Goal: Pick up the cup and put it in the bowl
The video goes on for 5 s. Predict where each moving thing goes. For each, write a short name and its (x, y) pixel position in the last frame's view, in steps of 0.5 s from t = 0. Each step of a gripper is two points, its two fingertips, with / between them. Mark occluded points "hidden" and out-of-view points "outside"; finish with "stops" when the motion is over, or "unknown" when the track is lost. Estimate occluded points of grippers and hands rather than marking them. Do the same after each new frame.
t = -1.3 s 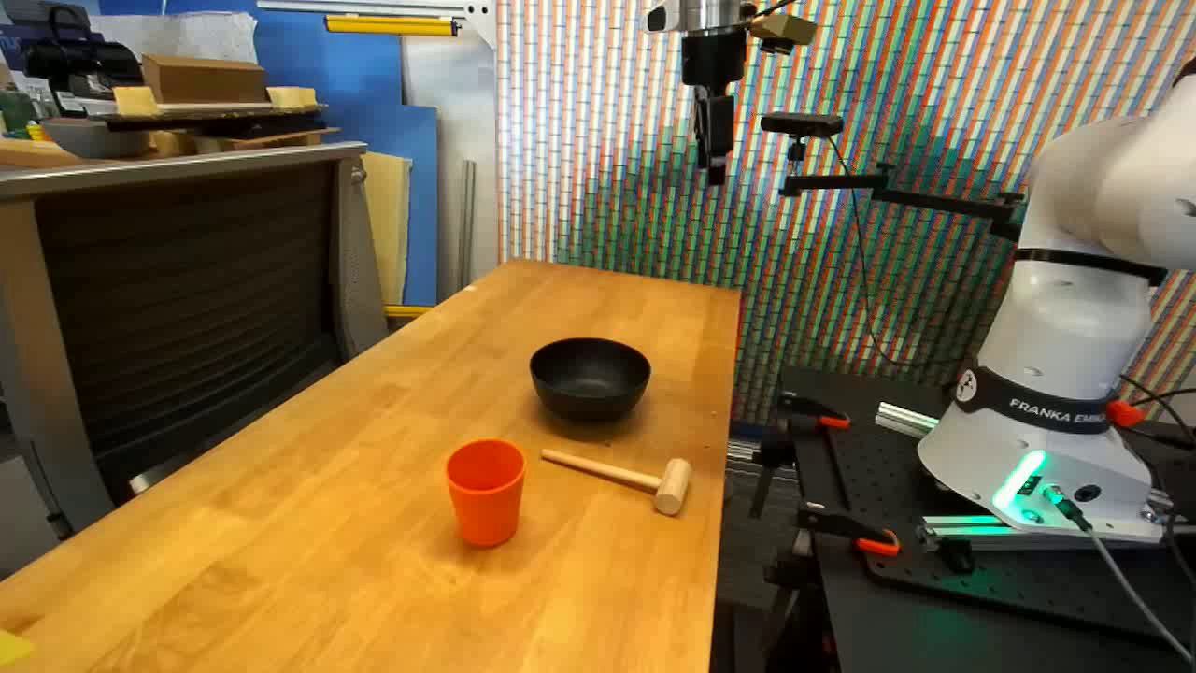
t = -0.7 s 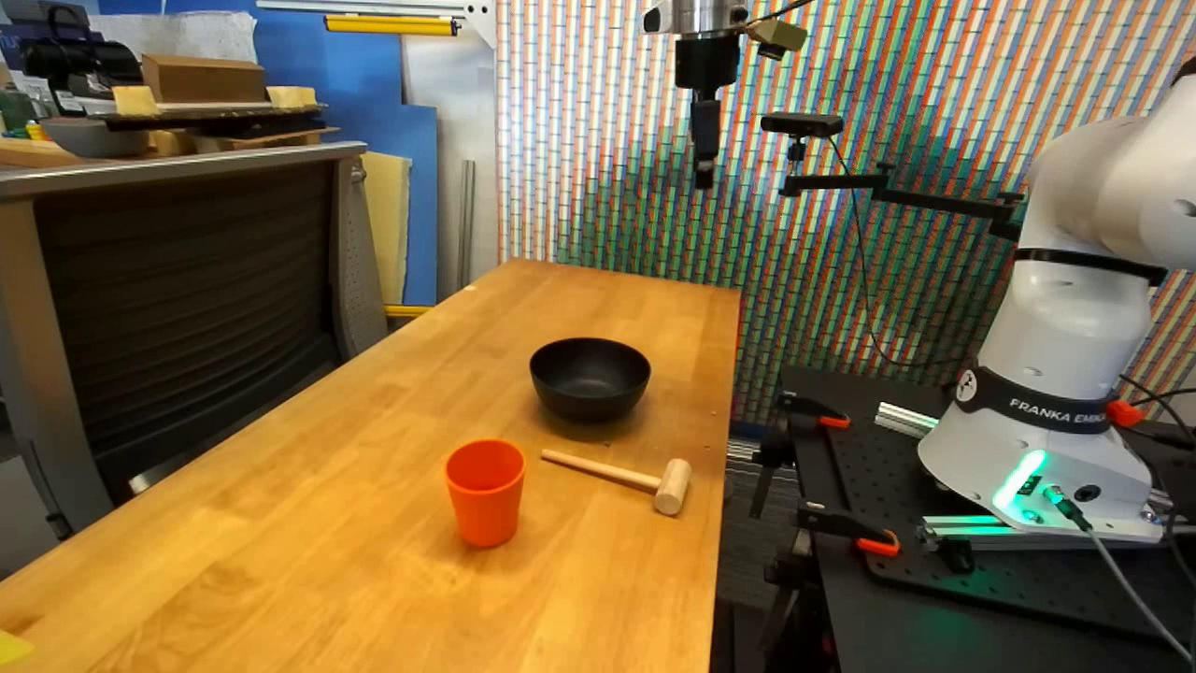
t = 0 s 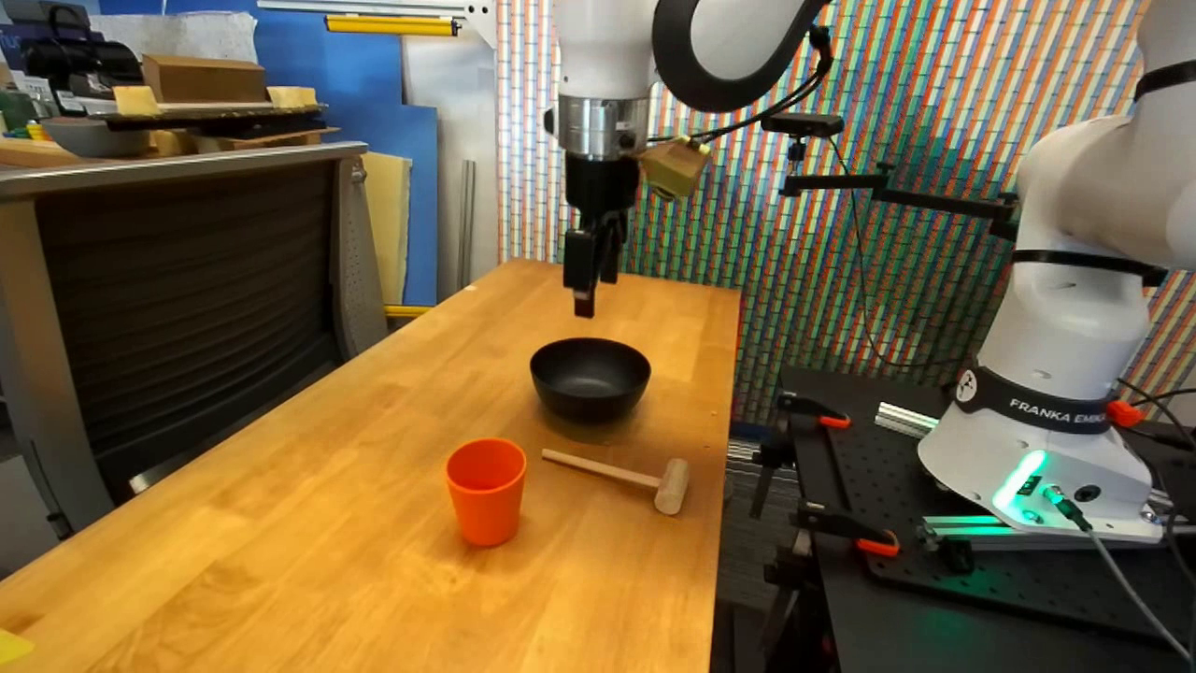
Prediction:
orange plastic cup: (486, 492) (486, 492) (487, 492) (485, 493) (501, 460) (552, 353) (609, 292) (629, 346) (635, 355) stops
black bowl: (591, 380) (591, 380) (591, 380) (591, 380) (591, 380) (612, 367) (622, 361) stops
gripper: (605, 284)/(584, 316) (542, 348)/(517, 393) (536, 411)/(515, 467) (511, 460)/(502, 492) (511, 458)/(509, 461) (554, 333)/(552, 335) (622, 283)/(620, 285) (648, 341)/(647, 343) (641, 352)/(632, 366) (607, 263)/(592, 292) (612, 177)/(610, 201)

